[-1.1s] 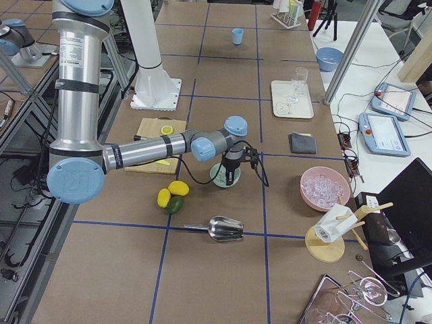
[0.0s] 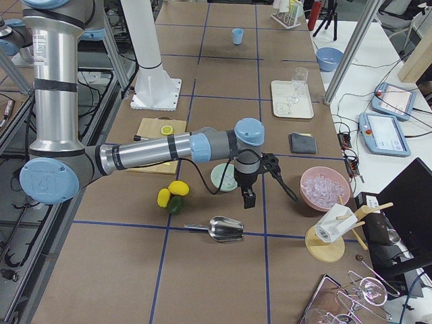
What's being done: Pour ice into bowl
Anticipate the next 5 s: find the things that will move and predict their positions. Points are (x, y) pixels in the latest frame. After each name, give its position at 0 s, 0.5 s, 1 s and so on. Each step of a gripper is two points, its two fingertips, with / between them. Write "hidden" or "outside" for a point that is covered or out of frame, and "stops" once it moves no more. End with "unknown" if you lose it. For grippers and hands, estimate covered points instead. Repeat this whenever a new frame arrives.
robot's right gripper: (240, 187)/(246, 206) (234, 194)/(238, 217) (231, 195)/(235, 218) (230, 196)/(231, 221) (230, 201)/(231, 226) (231, 203)/(232, 227) (232, 202)/(233, 227) (234, 201)/(233, 225) stops

